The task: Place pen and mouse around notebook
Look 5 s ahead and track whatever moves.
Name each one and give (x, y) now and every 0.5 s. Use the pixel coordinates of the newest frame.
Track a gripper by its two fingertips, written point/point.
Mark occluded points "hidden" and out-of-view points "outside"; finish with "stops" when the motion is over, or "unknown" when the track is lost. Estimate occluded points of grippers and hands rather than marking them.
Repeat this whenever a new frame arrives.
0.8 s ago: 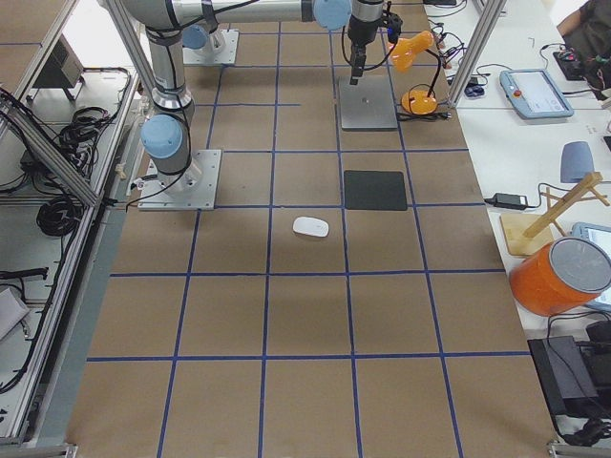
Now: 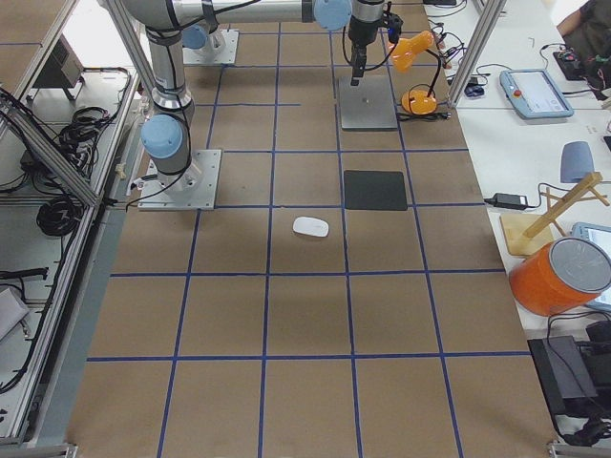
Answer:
pink pen: hidden hidden hidden hidden hidden hidden hidden (318, 21) (322, 39) (321, 59) (314, 81)
left gripper: outside outside outside outside outside outside outside (318, 20)/(319, 22) (321, 37)/(325, 39) (319, 56)/(324, 58) (312, 77)/(318, 79)
right gripper: (354, 86)/(355, 77) (355, 86)/(356, 78) (355, 88)/(356, 79) (358, 102)/(359, 93) (361, 116)/(363, 106) (356, 144)/(357, 133) (335, 198)/(336, 186) (319, 231)/(320, 218) (307, 235)/(312, 220) stops

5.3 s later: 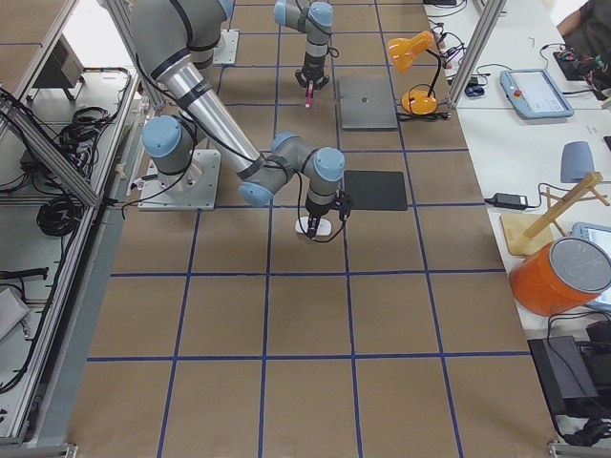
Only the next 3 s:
white computer mouse: (313, 226) (350, 202) (383, 180) (380, 181) (377, 182) stops
left gripper: (306, 92)/(313, 93) (306, 87)/(321, 91) (305, 82)/(327, 89) outside outside outside outside
right gripper: (311, 237)/(313, 221) (350, 212)/(350, 197) (386, 190)/(384, 175) (385, 187)/(384, 173) (384, 183)/(385, 170) (373, 151)/(375, 139) (356, 100)/(358, 91)

